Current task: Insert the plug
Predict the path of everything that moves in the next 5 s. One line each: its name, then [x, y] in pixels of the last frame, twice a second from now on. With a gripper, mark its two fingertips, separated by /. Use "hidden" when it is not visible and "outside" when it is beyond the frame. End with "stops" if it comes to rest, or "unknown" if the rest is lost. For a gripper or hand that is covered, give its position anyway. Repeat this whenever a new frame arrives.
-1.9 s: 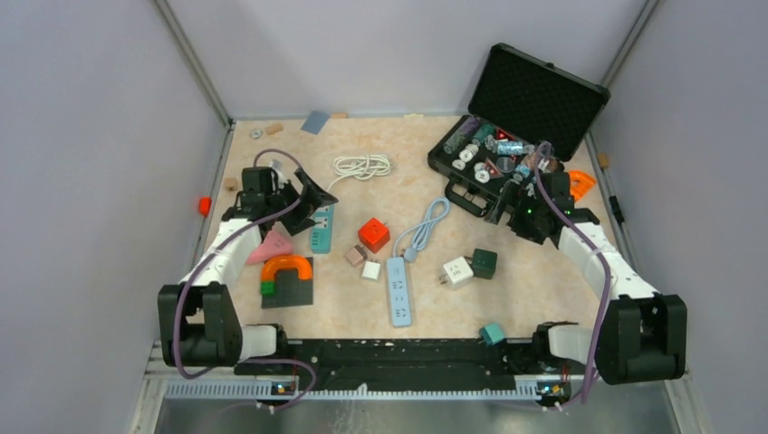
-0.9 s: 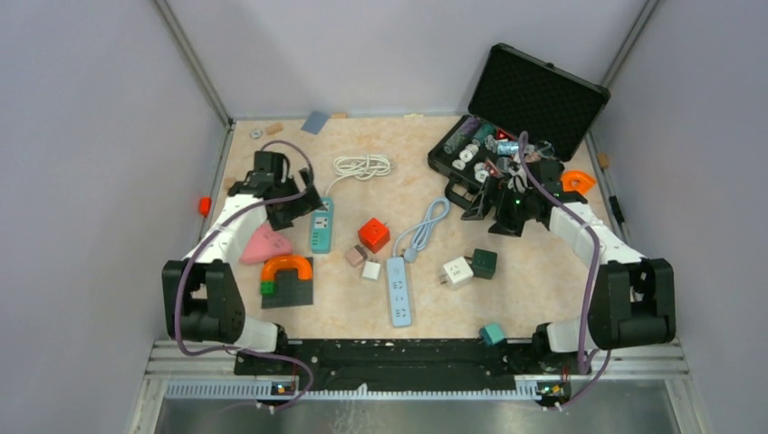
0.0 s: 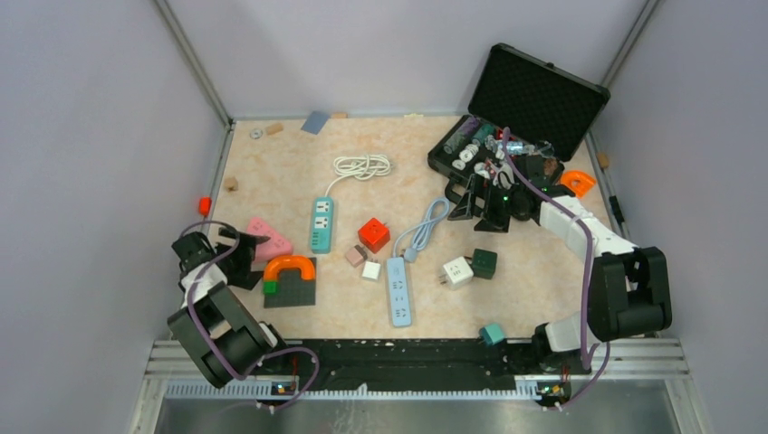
pink triangular power strip: [269, 242] [269, 241] [272, 236] [280, 222] [323, 198] [373, 188] [389, 183] [407, 186] [436, 197] [455, 210] [454, 240]
robot's left gripper: [264, 269]/[268, 238] [260, 261]/[264, 237] [264, 254]/[266, 241] [270, 237]/[271, 230] [319, 212]/[320, 207] [365, 202]/[366, 197] [384, 198]/[384, 193] [385, 207]/[386, 189] [384, 259]/[407, 241] [389, 281]/[418, 275] [387, 286]/[407, 284]
robot's right gripper: [449, 218]/[473, 228] [449, 217]/[472, 227] [448, 217]/[472, 228] [447, 207]/[470, 217] [436, 193]/[455, 202] [405, 194]/[418, 203] [391, 191]/[397, 197] [393, 190]/[396, 193] [433, 203]/[440, 205] [457, 211]/[464, 213] [450, 250]/[457, 252]

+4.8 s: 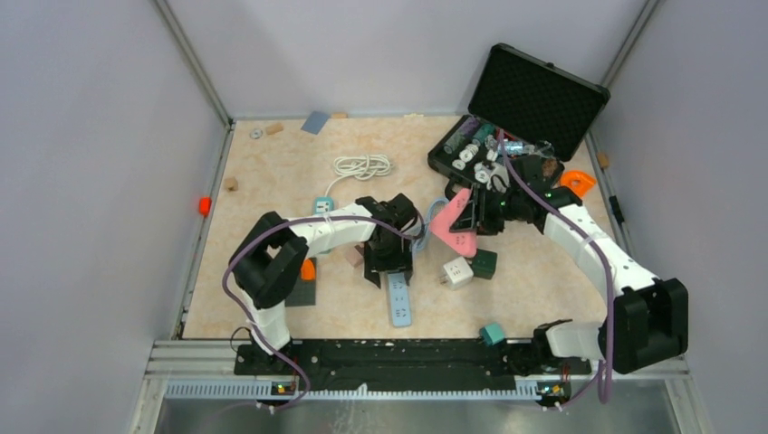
pink triangular power strip: [456, 223] [464, 245] [479, 253] [469, 247] [459, 245] [453, 246] [445, 249] [436, 250] [427, 238] [422, 245] [414, 248]
red cube adapter: hidden hidden [372, 236] [367, 228] [364, 221] hidden hidden [362, 218] stops
white cube adapter: [457, 272] [474, 277] [498, 283] stops
dark green cube adapter: [484, 264] [490, 261] [499, 256] stops
small white charger: [371, 271] [371, 271] [371, 271] [371, 271] [370, 271] [368, 271] [358, 274] [348, 277] stops
robot's left gripper: [382, 286]/[408, 283] [390, 286]/[407, 284] [393, 279]/[409, 277] [387, 258]/[419, 251] [362, 241]/[388, 225] [385, 265]/[413, 254] [366, 278]/[396, 267] [361, 257]/[391, 247] [367, 237]/[390, 229] [370, 231]/[388, 223] [377, 233]/[394, 222]
robot's right gripper: [452, 230]/[459, 232] [459, 272]/[467, 272] [479, 265]/[489, 265] [467, 249]/[475, 251] [454, 251]/[460, 252] [449, 252]/[456, 254] [445, 257]/[451, 259] [436, 258]/[441, 261] [427, 245]/[431, 249] [424, 252]/[427, 256] [414, 256]/[416, 259]

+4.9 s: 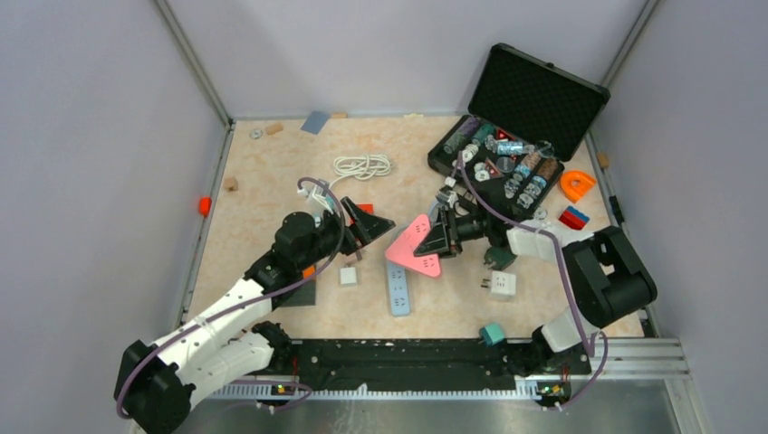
pink triangular power strip: [414, 247] [412, 256] [412, 261] stops
robot's left gripper: [376, 233]/[393, 222] [378, 235]/[394, 222] [377, 241]/[393, 226] [379, 245]/[394, 230] [380, 245]/[395, 230] [380, 246]/[395, 231] [380, 247]/[396, 231] [380, 247]/[396, 232] [379, 249]/[395, 233] [380, 257]/[397, 242] [383, 271]/[399, 264]
robot's right gripper: [415, 254]/[417, 257] [413, 265]/[415, 268] stops

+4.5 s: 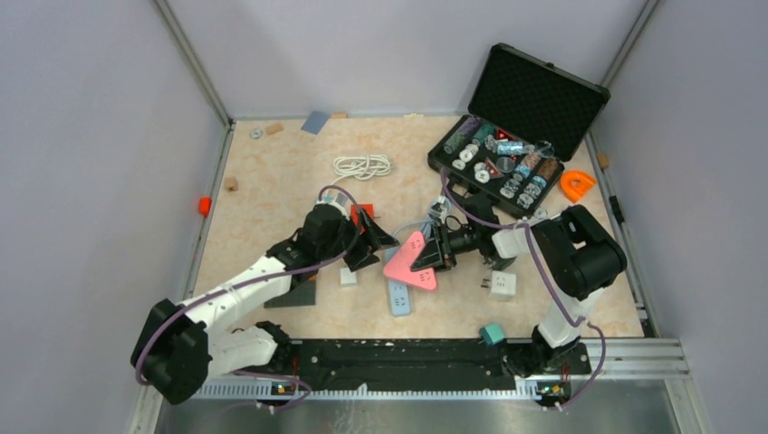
robot's left gripper: [380, 257]/[397, 243] [384, 272]/[399, 265] [385, 276]/[398, 271] [391, 277]/[401, 274] [392, 278]/[399, 275] [392, 280]/[398, 277] [391, 281]/[397, 278] [393, 284]/[399, 281] [391, 283]/[396, 280] [389, 280]/[393, 278] [370, 279]/[393, 269]
robot's right gripper: [412, 270]/[415, 272] [413, 270]/[416, 273] [413, 271]/[416, 274] [415, 275]/[425, 282] [416, 276]/[425, 281] [416, 276]/[427, 280] [415, 275]/[426, 280] [412, 267]/[427, 272] [420, 263]/[425, 266] [420, 264]/[425, 266] [417, 255]/[432, 258]

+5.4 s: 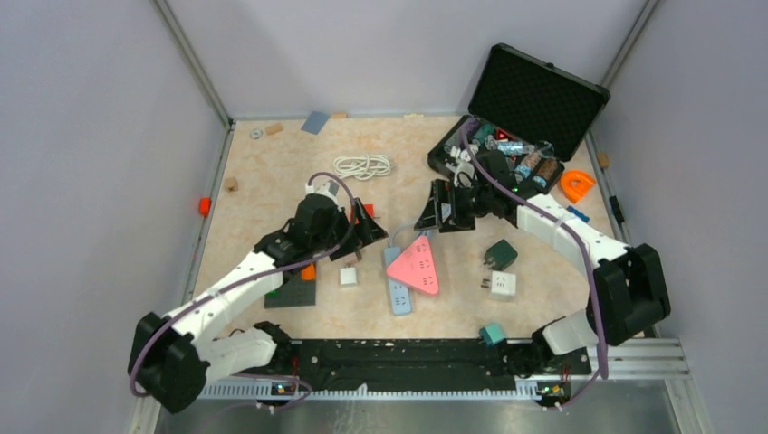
red cube adapter: [362, 218] [362, 218] [362, 218] [362, 218] [362, 218] [362, 218] [362, 218] [360, 219] [360, 218] [370, 210] [382, 200]
robot's left gripper: [359, 246]/[385, 234] [322, 241]/[347, 229] [317, 266]/[346, 252] [324, 280]/[356, 268] [329, 284]/[361, 272] [337, 264]/[369, 252] [352, 215]/[386, 209] [346, 219]/[374, 215] [351, 224]/[370, 221] [358, 213]/[378, 210] [371, 204]/[385, 212]
robot's right gripper: [416, 228]/[438, 230] [449, 195]/[479, 196] [454, 216]/[484, 221] [457, 220]/[487, 226] [457, 226]/[488, 232] [453, 227]/[483, 231] [450, 233]/[480, 237] [449, 234]/[479, 239] [449, 235]/[479, 240] [448, 228]/[478, 232] [443, 213]/[468, 215]

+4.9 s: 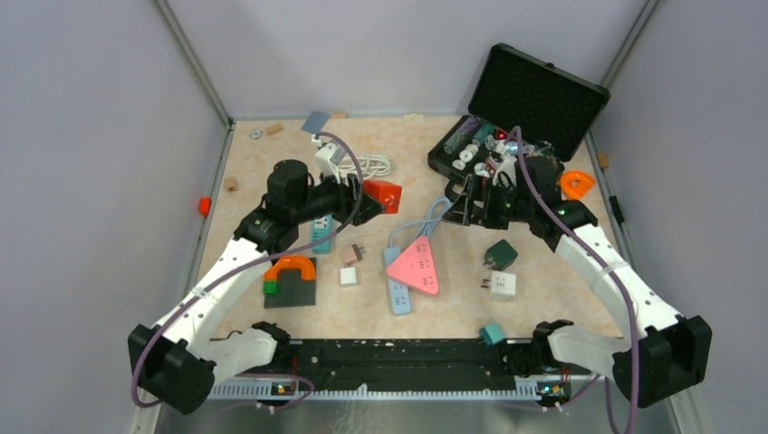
red cube adapter: [382, 197] [388, 225] [396, 250] [395, 266] [391, 274] [389, 278] [394, 277] [413, 265] [421, 268] [414, 270] [410, 284]
robot's left gripper: [370, 200]/[385, 206] [375, 221]/[381, 244] [388, 236]/[386, 265] [390, 249]/[382, 274] [390, 258]/[378, 280] [390, 263]/[377, 284] [392, 255]/[374, 290] [373, 251]/[383, 293] [356, 261]/[385, 261] [361, 261]/[391, 249] [360, 244]/[379, 222]
robot's right gripper: [444, 216]/[470, 219] [443, 217]/[458, 208] [435, 243]/[437, 225] [425, 256]/[415, 221] [404, 274]/[389, 239] [395, 296]/[381, 264] [392, 289]/[384, 267] [413, 273]/[416, 252] [418, 279]/[423, 259] [410, 278]/[415, 260] [406, 295]/[408, 275]

